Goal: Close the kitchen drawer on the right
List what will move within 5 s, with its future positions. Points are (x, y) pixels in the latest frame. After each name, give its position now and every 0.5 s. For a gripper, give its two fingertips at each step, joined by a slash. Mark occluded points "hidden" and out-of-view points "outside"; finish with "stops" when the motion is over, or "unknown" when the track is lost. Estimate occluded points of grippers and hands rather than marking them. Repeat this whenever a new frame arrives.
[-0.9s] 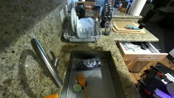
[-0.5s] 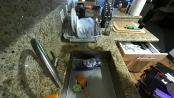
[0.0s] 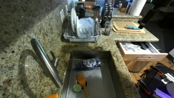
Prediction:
gripper: (145, 23)/(140, 28) (152, 45)/(149, 52) (156, 51)/(152, 58) (161, 52)/(154, 58) (158, 51)/(152, 58) (157, 52)/(151, 60) (148, 50)/(140, 55) (152, 50)/(143, 53) (154, 53)/(145, 57) (148, 53)/(139, 56) (148, 54)/(139, 57)

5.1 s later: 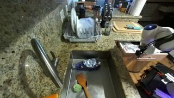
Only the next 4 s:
wooden kitchen drawer: (141, 51) (138, 48) (135, 45) (134, 45) (133, 44) (133, 44) (132, 43) stops
gripper: (148, 54)/(139, 57) (140, 51)/(132, 52) (134, 40)/(126, 42) (133, 38)/(125, 39) (140, 43)/(132, 45) (139, 45)/(131, 47) (133, 46)/(126, 47) (132, 47)/(125, 46) (132, 49)/(125, 51)

